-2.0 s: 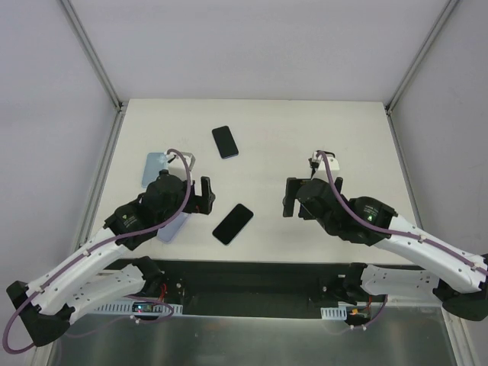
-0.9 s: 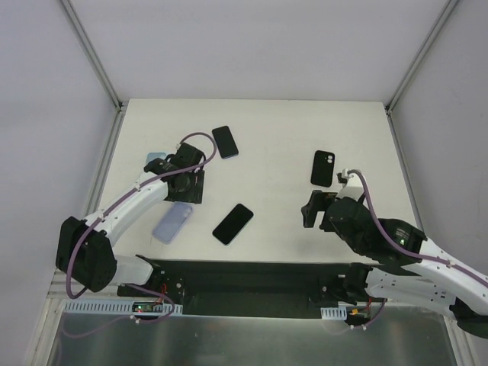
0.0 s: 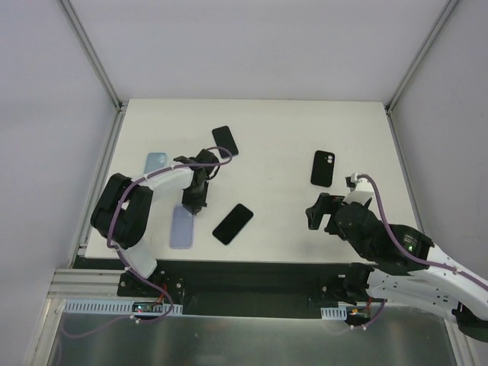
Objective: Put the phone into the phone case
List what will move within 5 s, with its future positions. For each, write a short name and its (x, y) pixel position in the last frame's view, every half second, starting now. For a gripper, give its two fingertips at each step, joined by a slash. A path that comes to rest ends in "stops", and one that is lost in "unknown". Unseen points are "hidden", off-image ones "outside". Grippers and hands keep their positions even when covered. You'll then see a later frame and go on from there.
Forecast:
lavender phone case: (182, 226) (199, 208) stops
black phone with light rim: (233, 224) (233, 224) (233, 224) (233, 224) (232, 223) (231, 222) (231, 222) (231, 222) (224, 205) (200, 194) (199, 204)
robot's left gripper: (194, 212)/(195, 212) (213, 195)/(215, 195) (223, 194)/(245, 205) (229, 210)/(248, 225) (228, 214)/(247, 230) (227, 212)/(246, 228) (224, 212)/(242, 229) (227, 216)/(240, 228) (220, 201)/(235, 212) (193, 189)/(210, 197) (191, 201)/(208, 208)
robot's right gripper: (308, 209)/(336, 210) (314, 210)/(341, 212) (319, 211)/(345, 214) (327, 213)/(352, 216) (335, 213)/(361, 217) (336, 213)/(362, 217) (338, 213)/(364, 217) (339, 215)/(365, 218) stops

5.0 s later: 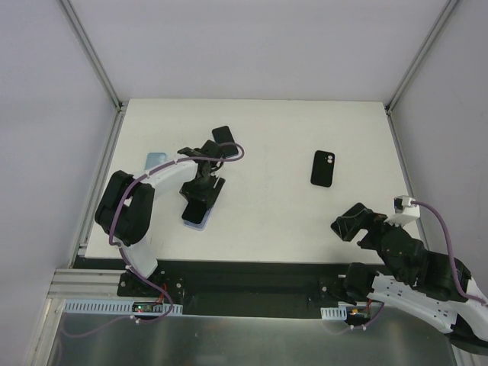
lavender phone case: (201, 209) (201, 210) (202, 210) (202, 210) (202, 210) (205, 210) (228, 211) stops
black phone with light rim: (199, 204) (198, 210) (202, 210) (202, 210) (202, 210) (204, 210) (228, 210) stops
robot's left gripper: (191, 200)/(208, 208) (191, 207)/(208, 214) (194, 202)/(218, 209) (190, 196)/(200, 197) (182, 203)/(183, 203) (193, 210)/(194, 210) (211, 216)/(214, 215) (204, 207)/(213, 204) (209, 208)/(216, 206) (216, 208)/(219, 207) (209, 206)/(220, 202)
robot's right gripper: (340, 217)/(365, 221) (341, 218)/(366, 222) (341, 220)/(365, 225) (340, 221)/(364, 225) (331, 221)/(355, 224) (323, 221)/(348, 223) (304, 221)/(330, 220) (267, 207)/(290, 203) (240, 209)/(256, 204) (236, 217)/(244, 214) (237, 215)/(244, 213)

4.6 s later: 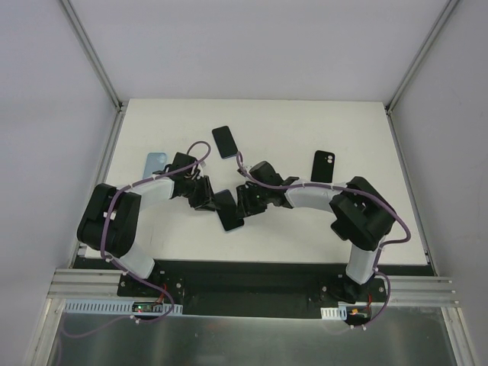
robot's left gripper: (216, 208)/(220, 207) (206, 197)/(217, 192) (213, 180)/(213, 179) (216, 189)/(216, 189) (219, 190)/(219, 190) (213, 187)/(220, 183) (204, 193)/(211, 190) (210, 207)/(217, 204) (215, 211)/(221, 208) (219, 211)/(221, 210) (223, 213)/(225, 213)
robot's right gripper: (236, 217)/(242, 215) (239, 214)/(248, 212) (245, 232)/(245, 232) (242, 233)/(242, 233) (238, 228)/(238, 228) (243, 231)/(246, 230) (242, 216)/(256, 214) (238, 218)/(243, 217) (237, 219)/(239, 218) (234, 224)/(239, 223) (232, 219)/(247, 219)

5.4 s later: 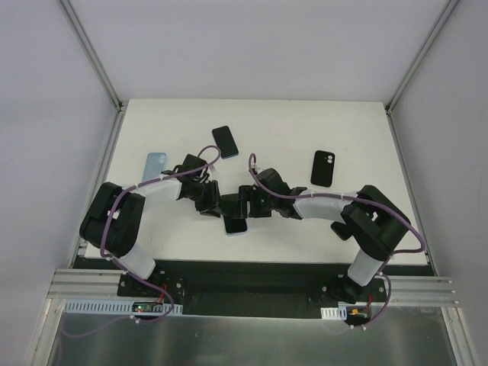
lavender phone case: (233, 215) (234, 215) (235, 215) (236, 215) (239, 217) (237, 217) (234, 212) (231, 207) (232, 205) (232, 203) (232, 194)
black phone with light rim: (233, 213) (234, 213) (235, 213) (236, 214) (239, 216) (237, 217) (234, 211) (231, 206) (232, 204) (232, 202) (232, 194)
robot's left gripper: (221, 215)/(226, 213) (225, 213)/(226, 212) (227, 213)/(228, 213) (228, 214)/(228, 213) (230, 216)/(231, 215) (221, 205)/(228, 199) (215, 191)/(223, 186) (221, 192)/(224, 188) (223, 188)/(223, 188) (221, 194)/(222, 190) (225, 208)/(226, 204)
robot's right gripper: (233, 216)/(249, 215) (230, 214)/(245, 214) (231, 210)/(244, 214) (232, 210)/(242, 215) (236, 217)/(240, 219) (237, 219)/(238, 219) (234, 213)/(235, 213) (231, 207)/(231, 208) (232, 205)/(232, 206) (232, 203)/(232, 204) (231, 192)/(231, 194)

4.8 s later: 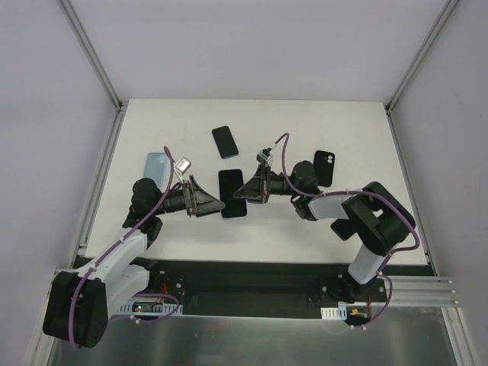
lavender phone case: (233, 194) (231, 194) (232, 195) (241, 202) (250, 203) (256, 202) stops
black phone with light rim: (233, 194) (231, 193) (232, 194) (240, 201) (249, 203) (256, 202) stops
black phone case: (323, 169) (323, 169) (323, 169) (323, 169) (323, 169) (323, 169) (323, 169) (323, 169) (323, 169) (323, 171) (314, 178)
robot's left gripper: (223, 206)/(224, 203) (228, 209)/(228, 209) (226, 214)/(231, 209) (209, 205)/(225, 203) (192, 208)/(213, 209) (190, 210)/(212, 211) (183, 203)/(207, 206) (177, 199)/(202, 202) (170, 198)/(196, 199) (166, 198)/(193, 198) (166, 196)/(192, 192)
robot's right gripper: (233, 194)/(233, 196) (230, 192)/(230, 193) (230, 194)/(231, 195) (240, 204)/(241, 205) (249, 202)/(251, 203) (258, 202)/(264, 203) (285, 190)/(303, 194) (330, 169)/(345, 172) (330, 172)/(340, 174) (333, 175)/(336, 176) (327, 183)/(327, 183)

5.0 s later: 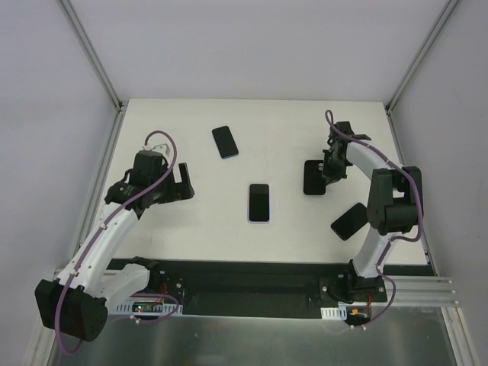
black phone case: (314, 178) (297, 188) (265, 197) (228, 206) (226, 214) stops
all-black phone: (352, 221) (352, 221) (352, 221) (352, 221) hidden (352, 221) (352, 221) (351, 221) (349, 218) (338, 217) (312, 219)
robot's left gripper: (165, 196)/(192, 192) (155, 181)/(181, 173) (169, 188)/(192, 181) (153, 194)/(179, 187) (154, 195)/(180, 189) (157, 195)/(182, 189) (158, 194)/(183, 189) (158, 195)/(183, 189) (159, 195)/(184, 190) (163, 197)/(187, 192) (185, 203)/(202, 196)
robot's right gripper: (327, 183)/(327, 183) (306, 187)/(306, 187) (283, 203)/(283, 203) (237, 212)/(237, 212) (240, 198)/(262, 196) (328, 198)/(352, 211) (348, 206)/(369, 222) (347, 207)/(367, 224) (347, 205)/(362, 217) (337, 202)/(355, 212) (303, 206)/(321, 209)

